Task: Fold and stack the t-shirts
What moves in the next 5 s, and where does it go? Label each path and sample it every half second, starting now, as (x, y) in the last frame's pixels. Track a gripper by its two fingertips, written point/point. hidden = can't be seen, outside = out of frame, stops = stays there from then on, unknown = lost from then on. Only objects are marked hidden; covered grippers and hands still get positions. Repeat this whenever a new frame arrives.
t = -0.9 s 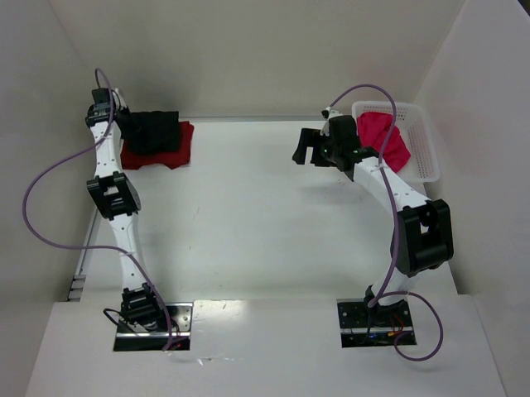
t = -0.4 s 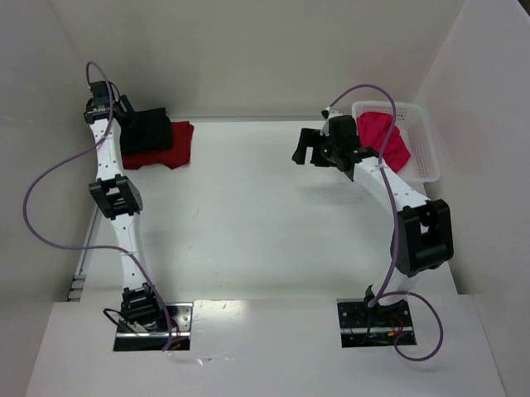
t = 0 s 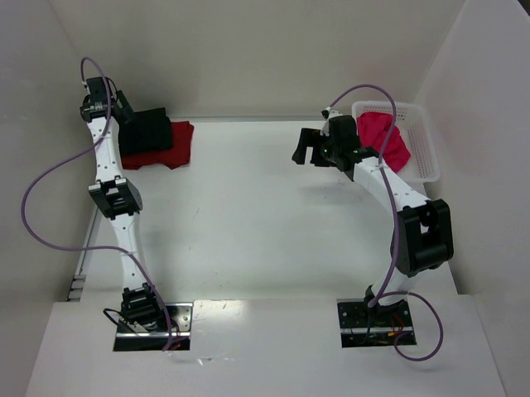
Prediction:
black t-shirt: (138, 131) (138, 131) (138, 131) (138, 131) (138, 131) (138, 131) (138, 131) (138, 131) (139, 132) (145, 134) (149, 138)
robot's left gripper: (107, 130)/(129, 120) (118, 99)/(147, 92) (120, 168)/(146, 156) (158, 149)/(183, 144) (142, 149)/(166, 147) (149, 142)/(172, 141) (150, 148)/(168, 148) (150, 142)/(169, 142) (162, 143)/(162, 143) (169, 141)/(169, 141) (170, 141)/(170, 141)
robot's right gripper: (293, 157)/(317, 159) (279, 119)/(302, 120) (230, 132)/(250, 130) (235, 149)/(256, 146) (278, 136)/(302, 135) (278, 142)/(302, 141) (279, 144)/(303, 143) (279, 145)/(303, 144) (279, 145)/(303, 145) (280, 150)/(304, 150) (280, 151)/(304, 151)

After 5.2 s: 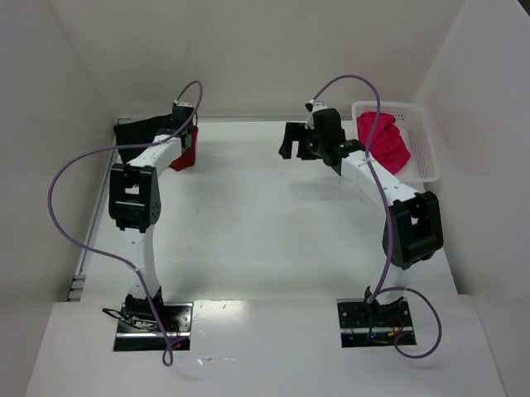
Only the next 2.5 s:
black t-shirt: (151, 139) (156, 141) (159, 144) stops
robot's left gripper: (173, 146)/(173, 146) (182, 146)/(182, 146) (178, 155)/(198, 157) (130, 130)/(155, 123) (153, 151)/(166, 146) (140, 138)/(161, 129)

